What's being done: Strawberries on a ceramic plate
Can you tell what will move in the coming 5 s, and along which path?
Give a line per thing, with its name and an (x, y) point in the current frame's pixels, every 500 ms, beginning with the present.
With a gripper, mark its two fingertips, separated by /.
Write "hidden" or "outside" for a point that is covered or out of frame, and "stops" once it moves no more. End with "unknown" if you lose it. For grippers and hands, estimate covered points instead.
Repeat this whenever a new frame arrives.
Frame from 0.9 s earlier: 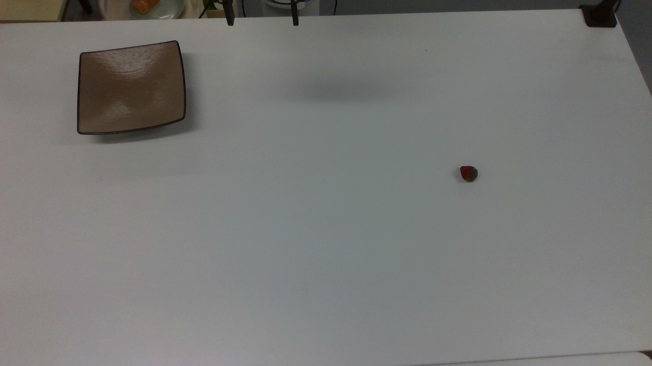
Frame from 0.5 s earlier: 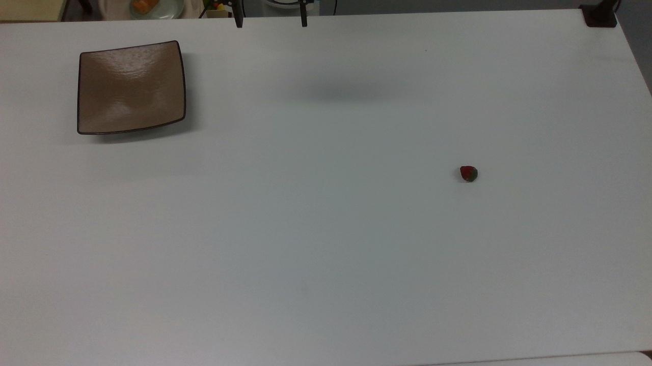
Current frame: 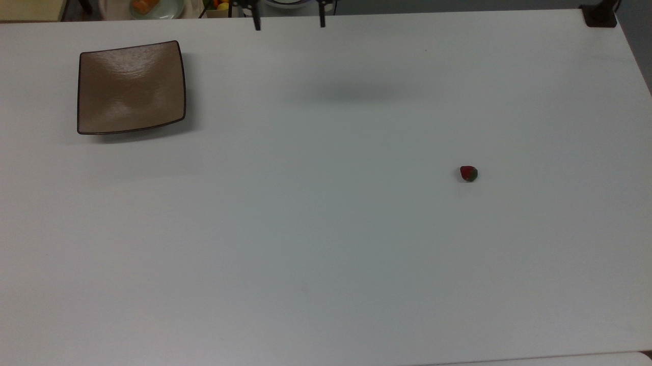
red strawberry: (469, 174) (469, 174) (469, 174) (469, 174) (469, 174) (469, 174) (469, 174) (469, 174) (471, 171) (419, 127) (342, 93)
gripper: (262, 27)/(321, 24) (337, 63)/(391, 54) (400, 122)/(449, 109) (422, 155)/(467, 141) (443, 163)/(484, 148) (448, 169)/(487, 152) (449, 179)/(485, 163) (461, 181)/(475, 175) (465, 179)/(478, 173) (415, 134)/(430, 130) (337, 97)/(352, 95)

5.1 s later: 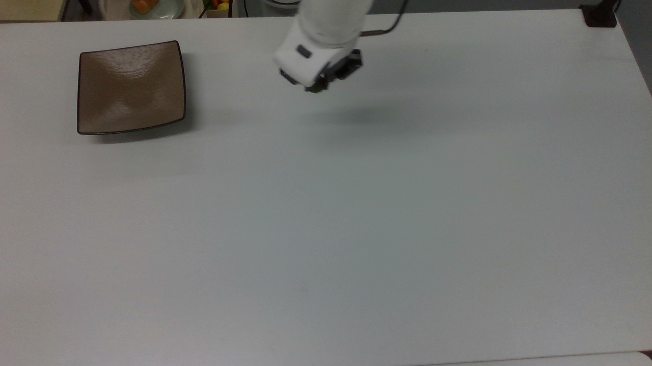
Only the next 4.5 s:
red strawberry: (317, 84) hidden hidden hidden hidden hidden (126, 85) stops
gripper: (309, 87)/(325, 85) (222, 47)/(237, 44) (174, 51)/(187, 48) (145, 61)/(158, 59) (119, 69)/(132, 67) (105, 72)/(142, 66) (104, 75)/(146, 67) (97, 41)/(146, 35) outside outside

